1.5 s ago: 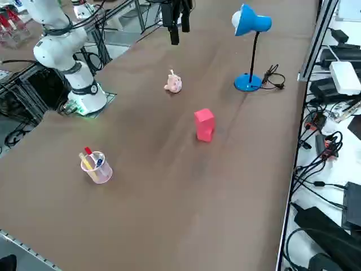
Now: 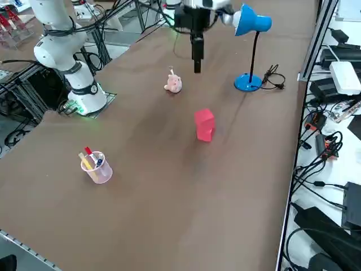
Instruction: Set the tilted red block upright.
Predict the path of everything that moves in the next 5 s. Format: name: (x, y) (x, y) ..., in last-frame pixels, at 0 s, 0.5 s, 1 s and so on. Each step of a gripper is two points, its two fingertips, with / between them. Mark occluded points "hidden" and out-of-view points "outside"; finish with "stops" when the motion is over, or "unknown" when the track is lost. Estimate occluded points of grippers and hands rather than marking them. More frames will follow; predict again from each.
gripper: (197, 72)/(195, 59) (209, 99)/(199, 86) (214, 110)/(202, 97) (217, 112)/(205, 100) (217, 115)/(205, 103) (216, 118)/(203, 105) (214, 121)/(202, 109) (212, 123)/(201, 110) stops

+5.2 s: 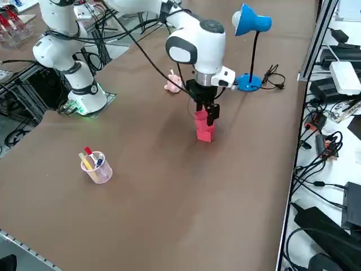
gripper: (210, 125)/(199, 111) (210, 126)/(201, 114) (210, 123)/(207, 112) (203, 121)/(206, 110) (203, 120)/(209, 109) (205, 123)/(212, 112) (205, 123)/(212, 112) (205, 124)/(211, 113) stops

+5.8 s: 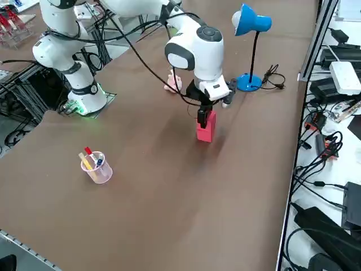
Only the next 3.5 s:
gripper: (203, 127)/(210, 112) (206, 122)/(213, 106) (208, 106)/(215, 90) (203, 85)/(210, 69) (194, 60)/(201, 46) (183, 49)/(191, 37) (176, 41)/(185, 30) (178, 38)/(187, 27)

